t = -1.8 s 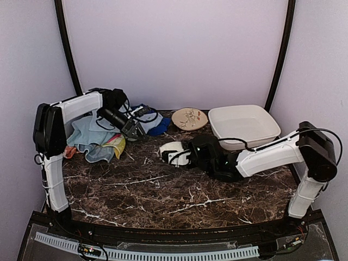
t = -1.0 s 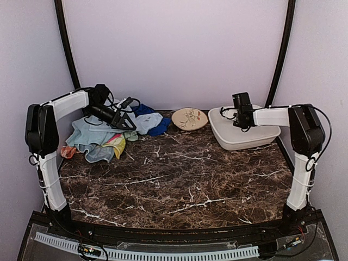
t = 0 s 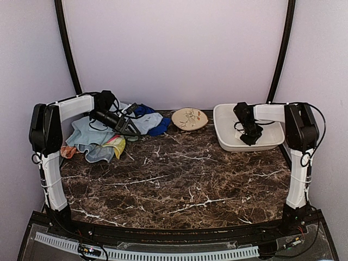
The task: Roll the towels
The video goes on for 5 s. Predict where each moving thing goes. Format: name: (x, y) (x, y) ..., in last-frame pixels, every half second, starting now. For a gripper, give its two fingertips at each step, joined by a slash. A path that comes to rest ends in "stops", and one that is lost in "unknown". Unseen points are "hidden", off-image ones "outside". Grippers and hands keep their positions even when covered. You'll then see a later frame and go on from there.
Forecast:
cream rolled towel: (244, 135) (233, 137) (238, 130) (238, 126) (238, 126) (238, 128) (238, 129) (237, 134) (236, 134) (238, 132) (240, 130)
white plastic tub: (249, 127) (251, 141) stops
robot's right gripper: (252, 144)/(255, 140) (233, 145)/(236, 142) (252, 132)/(255, 128) (245, 133)/(247, 129) (242, 131)/(246, 122) (238, 134)/(245, 124) (236, 120)/(244, 113) (237, 127)/(237, 127) (234, 137)/(234, 137) (236, 132)/(237, 132) (232, 127)/(236, 124)

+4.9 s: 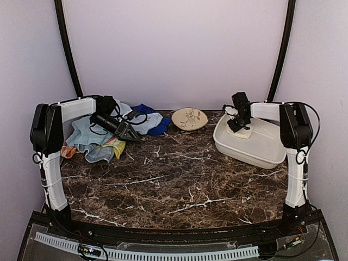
robot's left gripper: (137, 141)/(140, 140) (137, 141)/(139, 140) (137, 141)/(139, 139) (136, 139)/(139, 138) (136, 139)/(139, 138) (136, 139)/(139, 139) (132, 135)/(136, 135) (114, 126)/(121, 133) (105, 125)/(110, 133) (112, 126)/(116, 135) (116, 128)/(117, 129)
robot's right gripper: (233, 128)/(236, 126) (240, 114)/(245, 112) (257, 132)/(258, 132) (250, 128)/(250, 128) (254, 126)/(258, 126) (246, 152)/(246, 152) (254, 172)/(255, 172) (262, 153)/(262, 153) (249, 153)/(249, 153) (235, 141)/(235, 141) (231, 141)/(231, 141)

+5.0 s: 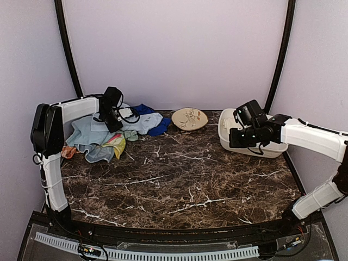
large pale blue towel: (126, 120) (128, 117) (146, 119) (155, 119) (156, 120) (158, 120) (173, 118) (196, 115) (198, 111) (200, 106) (195, 105)
robot's left gripper: (117, 127)/(117, 128) (134, 111)/(134, 112) (157, 99)/(157, 100) (155, 78)/(155, 79) (154, 83)/(155, 84) (152, 85)/(152, 86) (160, 76)/(160, 77) (169, 83)/(169, 84) (149, 88)/(149, 89) (171, 50)/(171, 51) (184, 34)/(185, 35)
robot's right gripper: (231, 141)/(231, 141) (226, 131)/(226, 131) (232, 123)/(232, 123) (199, 131)/(207, 129) (164, 138)/(169, 133) (163, 128)/(163, 128) (209, 77)/(210, 77) (222, 66)/(222, 66) (203, 93)/(203, 93) (218, 71)/(219, 70) (239, 57)/(240, 57)

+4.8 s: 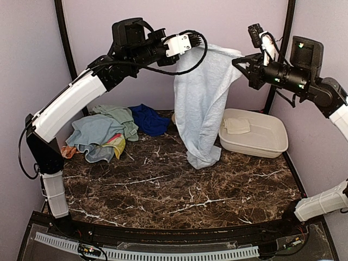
large pale blue towel: (202, 102) (181, 109) (159, 120) (136, 151) (135, 151) (135, 151) (135, 150) (135, 149) (150, 140) (161, 127) (158, 130)
robot's left gripper: (180, 39)/(180, 40) (192, 28)/(192, 29) (105, 62)/(105, 63) (103, 146)/(103, 147) (102, 144)/(102, 145) (101, 143)/(101, 144) (101, 140)/(101, 141) (100, 138)/(100, 139) (103, 118)/(103, 119) (99, 75)/(99, 76) (99, 105)/(99, 106)
robot's right gripper: (234, 61)/(234, 61) (240, 55)/(240, 55) (132, 157)/(136, 150) (173, 110)/(179, 106) (173, 164)/(179, 159) (172, 159)/(176, 154) (173, 163)/(176, 159) (178, 154)/(178, 154) (200, 117)/(200, 117) (232, 83)/(232, 83) (220, 160)/(220, 159)

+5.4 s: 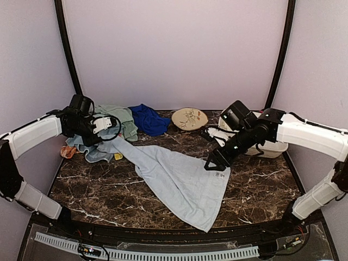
large pale blue towel: (173, 177) (173, 177) (173, 176) (173, 175) (172, 170) (167, 147) (161, 135) (169, 161) (173, 173) (171, 174) (172, 176)
robot's left gripper: (97, 129)/(100, 141) (100, 110)/(106, 126) (107, 136)/(110, 150) (103, 138)/(108, 146) (107, 141)/(108, 141) (89, 104)/(90, 104) (64, 90)/(64, 91) (96, 136)/(96, 136) (107, 150)/(107, 151) (105, 137)/(105, 138) (103, 149)/(107, 162)
robot's right gripper: (206, 168)/(214, 160) (216, 168)/(232, 163) (220, 173)/(240, 171) (224, 168)/(233, 168) (228, 156)/(228, 156) (243, 132)/(244, 132) (268, 105)/(268, 105) (257, 122)/(257, 121) (247, 138)/(247, 138) (247, 147)/(247, 147) (252, 156)/(252, 156)

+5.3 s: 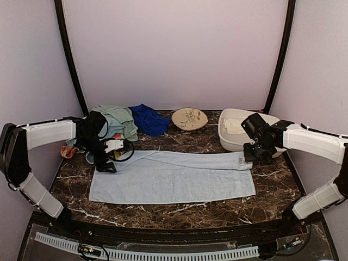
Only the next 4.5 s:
robot's left gripper: (113, 154)/(115, 171) (117, 160)/(117, 171) (117, 164)/(117, 167) (111, 155)/(112, 158) (116, 161)/(116, 172) (118, 166)/(117, 170) (114, 166)/(114, 167) (101, 143)/(101, 144) (96, 145)/(96, 146) (97, 163)/(97, 163)
robot's right gripper: (252, 156)/(252, 156) (249, 153)/(250, 153) (249, 151)/(249, 151) (249, 151)/(249, 151) (248, 151)/(249, 151) (248, 151)/(248, 151) (250, 149)/(250, 148) (256, 145)/(256, 145) (259, 152)/(259, 152) (262, 163)/(262, 163)

